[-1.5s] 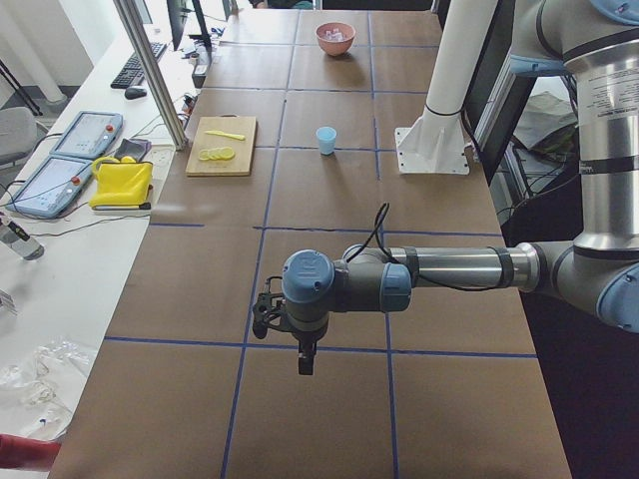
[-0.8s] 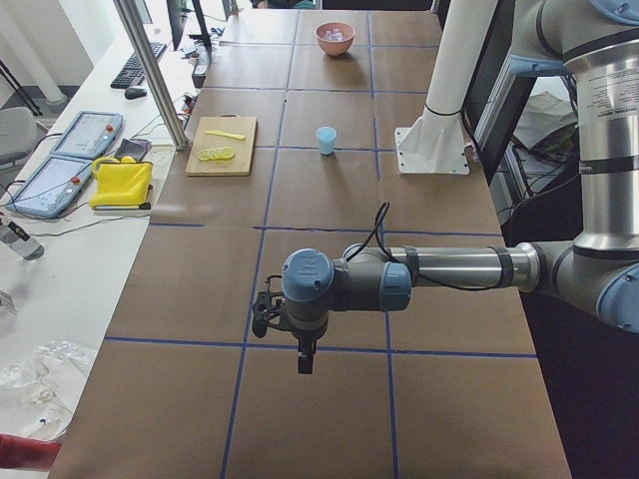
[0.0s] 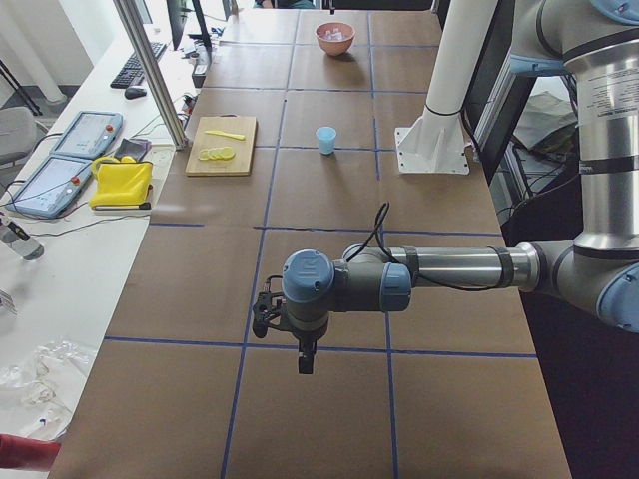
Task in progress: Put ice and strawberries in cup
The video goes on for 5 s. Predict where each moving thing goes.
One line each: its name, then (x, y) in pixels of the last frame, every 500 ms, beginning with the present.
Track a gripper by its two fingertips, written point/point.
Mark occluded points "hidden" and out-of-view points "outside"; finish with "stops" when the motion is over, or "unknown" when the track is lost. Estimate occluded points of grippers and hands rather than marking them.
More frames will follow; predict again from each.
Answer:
clear ice cube: (330, 36) (330, 36) (330, 36) (330, 36) (330, 36) (330, 35) (325, 32) (315, 37) (307, 55) (306, 75) (314, 95)
right gripper: (332, 14)/(333, 14) (331, 21)/(334, 20) (330, 27)/(334, 26) (329, 34)/(334, 33) (329, 35)/(334, 34) (329, 34)/(333, 33) (324, 32)/(327, 31) (315, 37)/(318, 36) (306, 56)/(309, 54) (305, 75)/(308, 73) (313, 96)/(316, 94)

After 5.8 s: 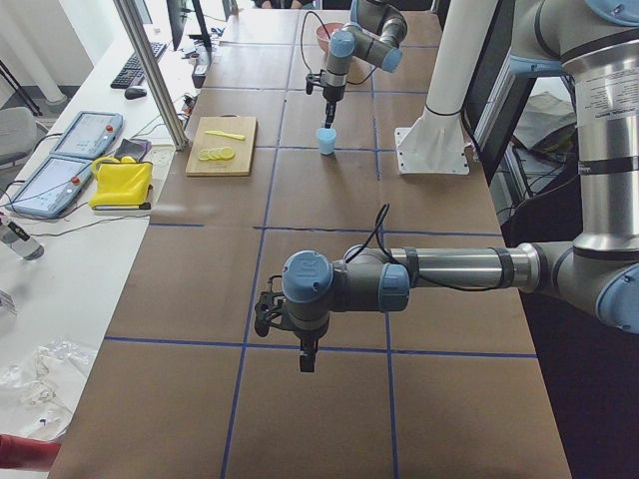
right gripper: (326, 129)/(329, 127) (327, 131)/(329, 129) (324, 127)/(326, 124) (315, 112)/(317, 109) (315, 84)/(318, 81) (319, 51)/(323, 48) (323, 39)/(330, 37) (326, 34)/(337, 34) (329, 29)/(344, 31) stops

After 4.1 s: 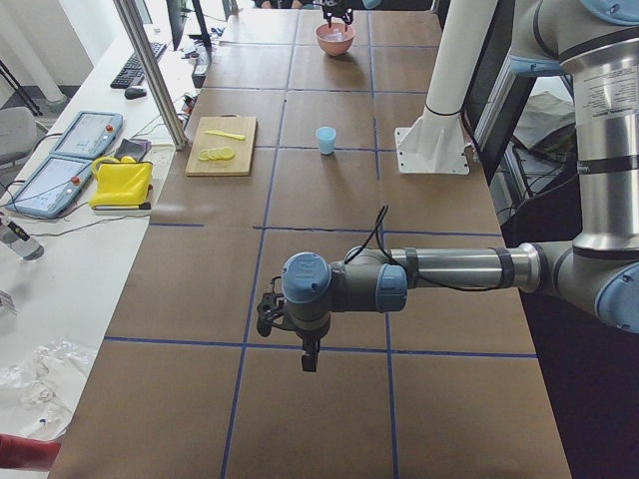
clear ice cube: (337, 38) (337, 38) (337, 38) (337, 38) (337, 38) (336, 36) (332, 34) (327, 34) (322, 60) (319, 86) (324, 113)
right gripper: (329, 28)/(346, 30) (331, 30)/(347, 32) (332, 33)/(347, 34) (333, 35)/(346, 36) (334, 37)/(342, 37) (332, 36)/(339, 36) (329, 34)/(334, 34) (325, 34)/(329, 34) (321, 60)/(324, 59) (318, 87)/(320, 85) (323, 113)/(325, 111)

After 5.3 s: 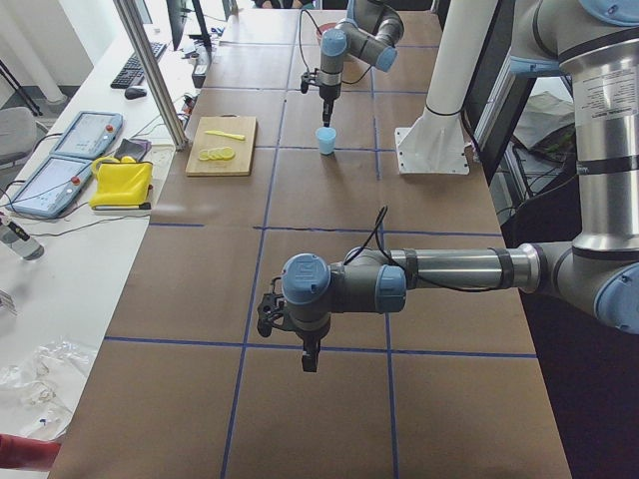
right gripper: (326, 127)/(327, 125) (324, 127)/(326, 125) (323, 128)/(325, 125) (319, 122)/(322, 118) (311, 96)/(314, 91) (317, 71)/(316, 64) (326, 47)/(319, 38) (333, 31)/(323, 21) (338, 32)/(329, 23) (342, 33)/(333, 25) (343, 34)/(335, 26)

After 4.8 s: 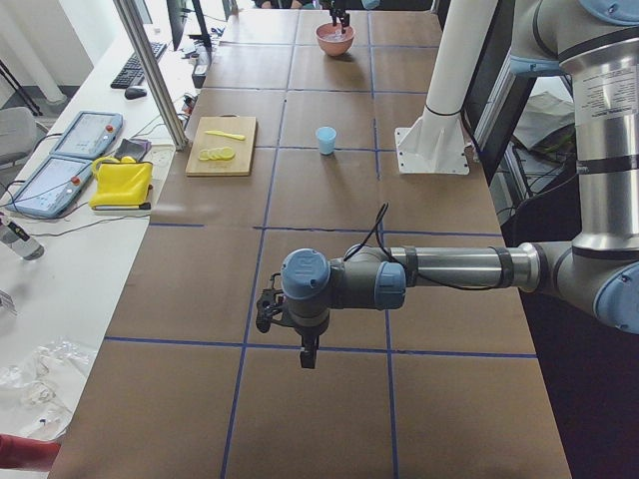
clear ice cube: (338, 35) (338, 34) (338, 33) (328, 34) (313, 46) (303, 69) (310, 96) (319, 116) (326, 131) hidden hidden
right gripper: (343, 34)/(334, 26) (342, 34)/(335, 28) (340, 33)/(336, 29) (330, 35)/(328, 32) (315, 47)/(314, 44) (305, 71)/(305, 68) (311, 98)/(312, 95) (320, 118)/(321, 115) (327, 132)/(328, 129) (328, 135)/(329, 131) (323, 126)/(323, 122)

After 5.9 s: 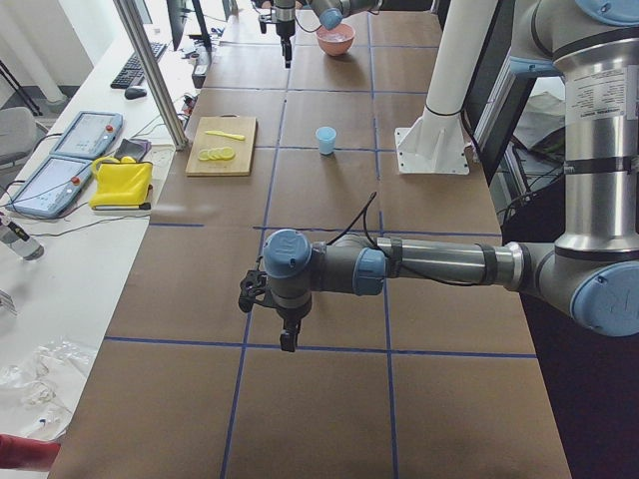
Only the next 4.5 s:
red strawberry: hidden hidden (315, 280) (315, 280) (315, 280) (315, 280) (315, 280) (315, 280) (315, 280) (311, 262)
left gripper: (288, 351)/(289, 346) (272, 338)/(275, 333) (258, 325)/(262, 320) (264, 298)/(269, 295) (276, 283)/(280, 281) (295, 287)/(298, 282) (303, 287)/(305, 282) (307, 286)/(309, 281) (311, 284)/(313, 279) (308, 265)/(311, 262)

